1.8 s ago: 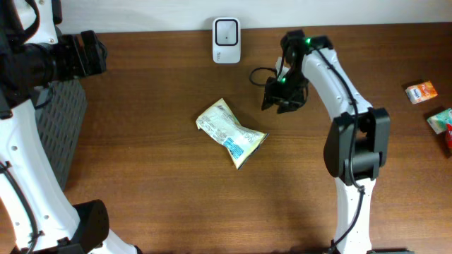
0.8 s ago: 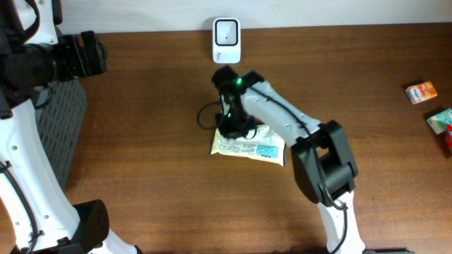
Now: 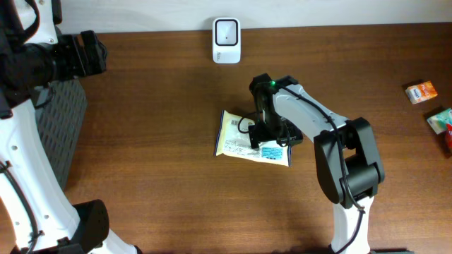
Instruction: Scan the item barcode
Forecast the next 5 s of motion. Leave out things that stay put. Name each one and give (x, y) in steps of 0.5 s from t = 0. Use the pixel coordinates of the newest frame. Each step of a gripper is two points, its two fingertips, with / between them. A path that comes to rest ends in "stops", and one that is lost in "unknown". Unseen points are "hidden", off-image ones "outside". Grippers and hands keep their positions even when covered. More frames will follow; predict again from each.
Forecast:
yellow snack bag: (254, 139) (251, 136) (343, 111) (274, 125) (262, 95) (252, 65) (243, 56) (260, 78) (320, 93) (381, 108) (416, 118)
right gripper: (254, 147)/(284, 145) (273, 139)/(280, 136) (336, 102)/(345, 107) (239, 107)/(278, 110) (246, 91)/(264, 90) (245, 73)/(250, 66) (236, 66)/(240, 57) (256, 80)/(261, 76) (316, 89)/(322, 88) (376, 99)/(382, 101) (396, 117)/(406, 117)

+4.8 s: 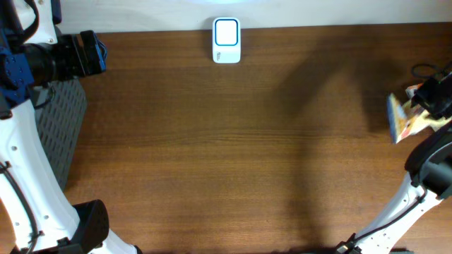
left gripper: (100, 48)/(100, 65) (100, 48)/(100, 65) (100, 48)/(100, 65) (100, 48)/(100, 65) (100, 48)/(100, 65) (100, 48)/(100, 65) (102, 49)/(102, 66) (114, 73)/(122, 90) (133, 151)/(173, 159) (121, 155)/(162, 157) (110, 160)/(153, 158)
right gripper: (412, 104)/(418, 109) (371, 135)/(388, 129) (329, 165)/(359, 150) (311, 172)/(348, 159) (324, 149)/(362, 151) (324, 151)/(367, 151) stops

